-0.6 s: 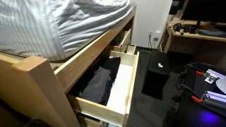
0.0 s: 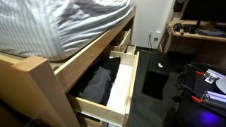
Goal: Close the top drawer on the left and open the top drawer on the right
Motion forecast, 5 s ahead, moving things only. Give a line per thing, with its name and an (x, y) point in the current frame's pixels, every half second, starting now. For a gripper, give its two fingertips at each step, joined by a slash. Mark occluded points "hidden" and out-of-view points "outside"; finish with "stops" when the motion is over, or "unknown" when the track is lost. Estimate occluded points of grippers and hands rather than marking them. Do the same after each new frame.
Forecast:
gripper: (175, 8)/(176, 11) (192, 4)/(201, 8) outside/(214, 4) outside outside outside outside (216, 55)/(222, 72) (196, 75)/(188, 87) (201, 82)/(189, 92) (169, 81)/(155, 83)

